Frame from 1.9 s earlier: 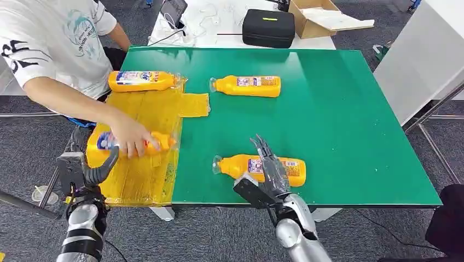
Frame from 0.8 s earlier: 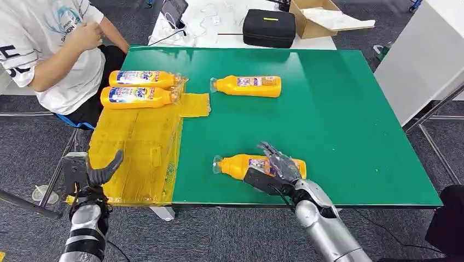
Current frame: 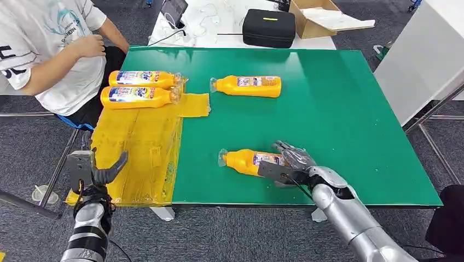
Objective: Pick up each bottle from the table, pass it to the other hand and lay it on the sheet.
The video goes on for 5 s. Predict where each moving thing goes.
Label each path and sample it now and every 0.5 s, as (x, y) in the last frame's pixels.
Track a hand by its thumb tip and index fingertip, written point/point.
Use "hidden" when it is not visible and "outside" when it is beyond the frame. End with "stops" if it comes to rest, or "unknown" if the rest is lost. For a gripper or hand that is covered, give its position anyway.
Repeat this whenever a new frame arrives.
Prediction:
orange detergent bottle: (265, 164) (265, 159) (260, 142) (273, 122) (258, 126) (215, 142) (188, 154) (183, 159) (187, 159) (169, 147) (134, 128)
orange detergent bottle: (246, 86) (246, 86) (246, 86) (246, 86) (246, 86) (246, 86) (246, 86) (246, 86) (246, 86) (252, 97) (262, 114)
left robot hand: (125, 153)/(94, 148) (129, 151)/(95, 141) (133, 152)/(98, 137) (154, 155)/(129, 128) (177, 161)/(159, 129) (194, 168)/(175, 138) (198, 170)/(190, 136) (192, 165)/(191, 129) (196, 165)/(193, 131) (181, 150)/(167, 127) (147, 124)/(118, 115)
right robot hand: (276, 182)/(275, 145) (275, 177)/(272, 146) (270, 167)/(273, 136) (275, 152)/(293, 121) (261, 155)/(280, 124) (226, 172)/(236, 137) (204, 184)/(211, 146) (196, 187)/(204, 150) (196, 187)/(206, 150) (201, 181)/(216, 141) (207, 170)/(230, 125)
person's right hand: (100, 36)/(104, 43) outside outside outside outside outside outside outside outside outside (242, 112)/(244, 127)

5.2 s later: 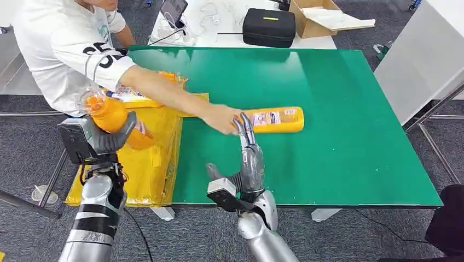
orange detergent bottle: (120, 120) (116, 117) (116, 132) (121, 147) (126, 153) (128, 157) (128, 158) (128, 159) (129, 123) (131, 119) (132, 116)
orange detergent bottle: (265, 121) (254, 166) stops
left robot hand: (133, 114)/(99, 110) (129, 126)/(136, 94) (132, 141)/(141, 114) (138, 157)/(152, 137) (144, 162)/(159, 141) (152, 162)/(165, 138) (145, 139)/(138, 115) (126, 127)/(106, 106) (118, 143)/(81, 121) (122, 145)/(84, 122) (127, 148)/(88, 122)
right robot hand: (210, 166)/(236, 119) (239, 159)/(255, 106) (239, 160)/(251, 108) (238, 161)/(246, 110) (234, 161)/(240, 112) (231, 160)/(236, 113) (211, 162)/(223, 116) (204, 167)/(219, 123) (228, 169)/(240, 138) (237, 171)/(247, 139) (245, 173)/(253, 139)
person's right hand: (242, 112)/(244, 127) (240, 154)/(235, 167) outside outside outside outside (38, 8)/(49, 2) (82, 108)/(81, 126) (102, 107)/(101, 117) (95, 73)/(97, 81) (88, 38)/(94, 45)

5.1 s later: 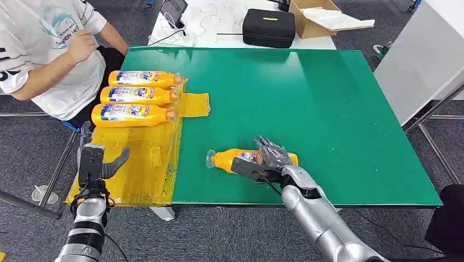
orange detergent bottle: (254, 163) (255, 160) (256, 156) (261, 145) (269, 128) (251, 127) (217, 136) (201, 145) (190, 153) (185, 156) (182, 157)
left robot hand: (128, 148)/(88, 122) (129, 149)/(91, 123) (131, 149)/(93, 124) (142, 149)/(112, 121) (160, 150)/(141, 116) (177, 156)/(164, 120) (194, 167)/(184, 131) (199, 170)/(188, 134) (197, 170)/(196, 130) (195, 168)/(195, 131) (194, 165)/(194, 137)
right robot hand: (247, 174)/(254, 140) (251, 172)/(255, 141) (256, 171)/(255, 143) (261, 163)/(266, 134) (266, 149)/(285, 118) (251, 149)/(270, 117) (222, 159)/(234, 124) (209, 170)/(216, 133) (199, 179)/(205, 142) (195, 182)/(200, 144) (191, 182)/(198, 145)
person's right hand: (87, 31)/(93, 38) outside outside outside (36, 4)/(46, 0) (37, 3)/(47, 0) (39, 3)/(48, 0) stops

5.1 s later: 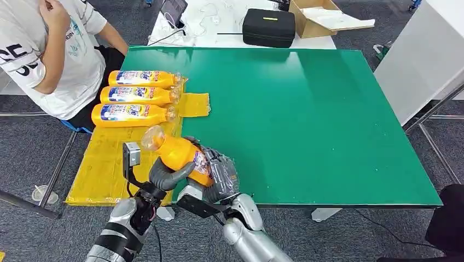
orange detergent bottle: (182, 157) (178, 152) (149, 143) (128, 134) (125, 121) (129, 132) (125, 145) (124, 150) (124, 153) (125, 156) (125, 157)
left robot hand: (194, 164)/(194, 138) (191, 156)/(188, 133) (157, 136)/(146, 119) (144, 130)/(118, 119) (138, 137)/(148, 106) (138, 148)/(152, 119) (136, 155)/(148, 133) (139, 157)/(149, 132) (143, 158)/(150, 131) (147, 158)/(152, 132) (146, 158)/(145, 133)
right robot hand: (191, 182)/(198, 145) (186, 185)/(196, 142) (196, 160)/(218, 117) (210, 155)/(225, 111) (230, 151)/(246, 96) (236, 150)/(253, 96) (238, 150)/(251, 97) (231, 150)/(241, 101) (226, 151)/(234, 103) (224, 151)/(232, 105) (230, 155)/(242, 110)
person's right hand: (41, 4)/(49, 0) (42, 3)/(51, 0) (43, 3)/(51, 0) (49, 6)/(56, 4) (52, 9)/(61, 7) (54, 10)/(63, 8) (143, 9)/(152, 11) (156, 12)/(165, 16) (164, 14)/(174, 19) stops

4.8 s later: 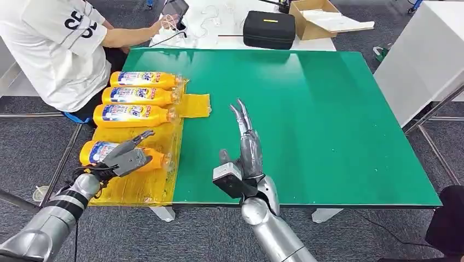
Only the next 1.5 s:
left robot hand: (150, 158)/(154, 132) (141, 158)/(133, 134) (132, 157)/(112, 136) (125, 157)/(95, 137)
right robot hand: (223, 151)/(231, 106) (240, 160)/(259, 117) (256, 168)/(287, 129) (269, 175)/(309, 138)

